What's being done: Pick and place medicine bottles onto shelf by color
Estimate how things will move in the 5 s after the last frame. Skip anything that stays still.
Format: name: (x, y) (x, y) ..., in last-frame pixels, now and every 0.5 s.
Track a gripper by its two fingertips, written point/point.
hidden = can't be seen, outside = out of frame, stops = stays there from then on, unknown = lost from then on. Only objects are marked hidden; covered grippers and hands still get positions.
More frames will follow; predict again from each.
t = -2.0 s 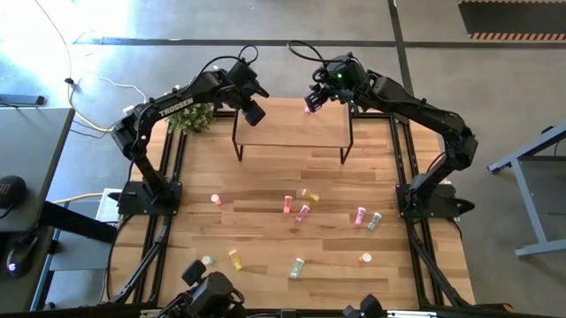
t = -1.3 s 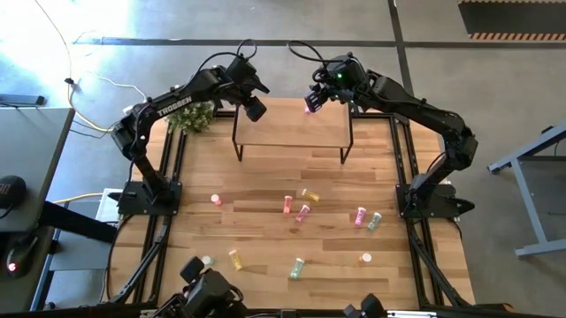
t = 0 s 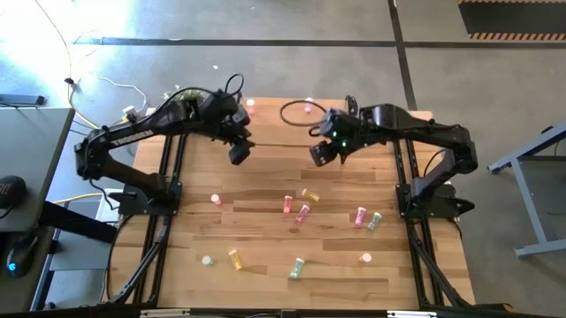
robot's left gripper: (252, 138)/(255, 146) (249, 167)/(250, 176) (249, 175)/(250, 184) (249, 172)/(250, 182) (249, 172)/(251, 181) (250, 169)/(252, 178) stops
robot's right gripper: (320, 156)/(329, 152) (326, 194)/(336, 192) (345, 215)/(355, 213) (352, 224)/(362, 222) (361, 250)/(370, 245) (367, 260)/(376, 255) (365, 260)/(374, 255) (364, 260)/(372, 256) stops

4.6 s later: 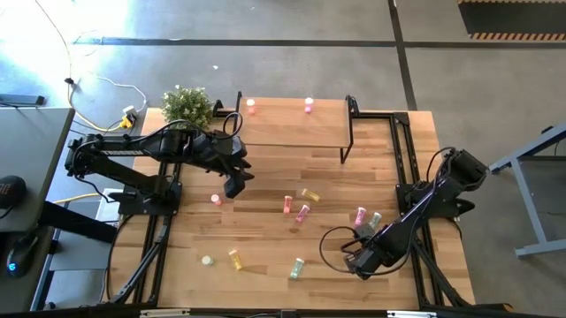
robot's left gripper: (252, 168)/(254, 177) (252, 168)/(254, 177) (251, 155)/(254, 164) (248, 141)/(251, 150) (244, 133)/(249, 141) stops
robot's right gripper: (363, 260)/(371, 256) (362, 260)/(368, 258) (336, 249)/(342, 247) (308, 201)/(313, 198) (320, 134)/(325, 131) (339, 107)/(343, 103) (336, 110)/(340, 105) (337, 107)/(341, 102) (335, 111)/(338, 106) stops

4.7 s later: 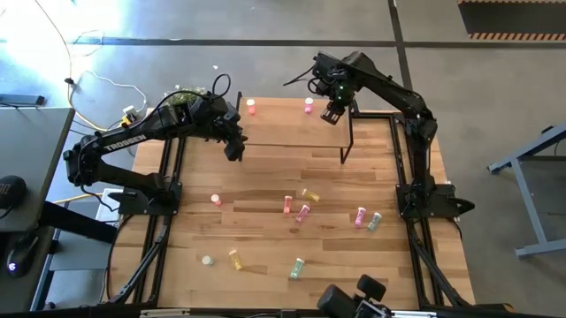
robot's left gripper: (243, 130)/(247, 138) (243, 130)/(247, 138) (243, 130)/(247, 138) (243, 130)/(247, 138) (243, 130)/(247, 138) (243, 130)/(247, 138) (243, 130)/(247, 138) (243, 134)/(247, 141) (237, 154)/(240, 162) (228, 185)/(229, 193) (216, 209)/(216, 218)
robot's right gripper: (337, 113)/(340, 108) (336, 114)/(339, 109) (336, 113)/(339, 108) (334, 112)/(338, 106) (335, 109)/(340, 103) (336, 111)/(340, 104) (335, 105)/(339, 99) (333, 98)/(339, 91) (324, 109)/(330, 104) (311, 143)/(317, 137) (314, 176)/(320, 169)

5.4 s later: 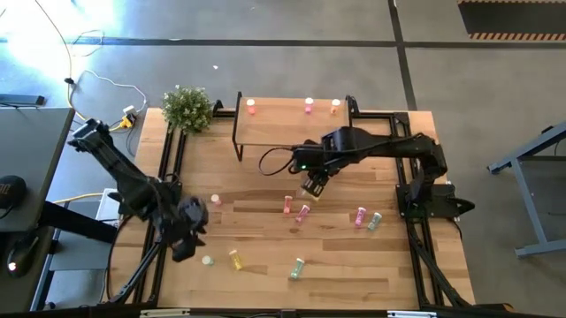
green bottle with white cap: (208, 261) (208, 261) (209, 261) (210, 261) (210, 261) hidden (272, 190) (274, 146) (262, 89) (266, 80) hidden
robot's left gripper: (206, 236)/(205, 246) (205, 252)/(205, 263) (208, 255)/(208, 265) (208, 257)/(209, 266) (209, 259)/(209, 265) (230, 254)/(231, 260) (267, 201)/(268, 206) (273, 142)/(274, 148) (261, 85)/(263, 91) (265, 76)/(267, 81) (274, 99)/(276, 104)
robot's right gripper: (318, 174)/(323, 166) (329, 157)/(335, 149) (331, 155)/(337, 147) (332, 155)/(337, 147) (332, 155)/(337, 147) (332, 155)/(337, 147) (334, 143)/(340, 136) (336, 133)/(343, 126) (339, 124)/(347, 119) stops

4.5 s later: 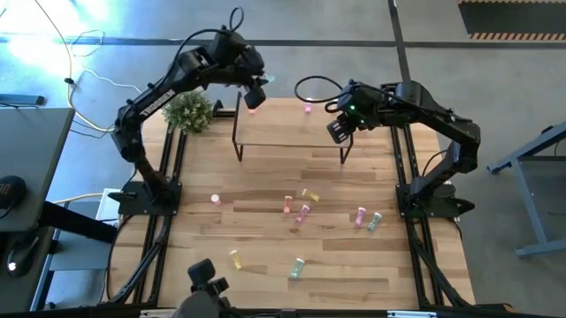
robot's left gripper: (265, 76)/(267, 81) (274, 99)/(276, 104) (277, 106)/(279, 111) (276, 106)/(278, 111) (274, 107)/(276, 112) (275, 107)/(276, 112) (274, 104)/(276, 110) stops

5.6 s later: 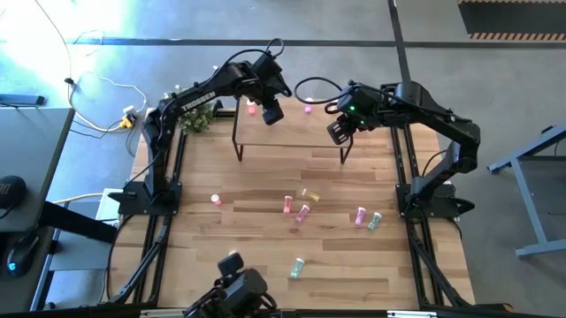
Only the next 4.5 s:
robot's left gripper: (274, 100)/(277, 106) (263, 107)/(266, 113) (256, 138)/(258, 145) (238, 181)/(243, 186) (226, 214)/(233, 217) (221, 234)/(229, 235) (230, 249)/(237, 249) (232, 260)/(240, 260) (234, 263)/(241, 263) (233, 266)/(238, 266)
robot's right gripper: (340, 123)/(348, 118) (340, 125)/(348, 120) (346, 145)/(353, 139) (352, 160)/(359, 155) stops

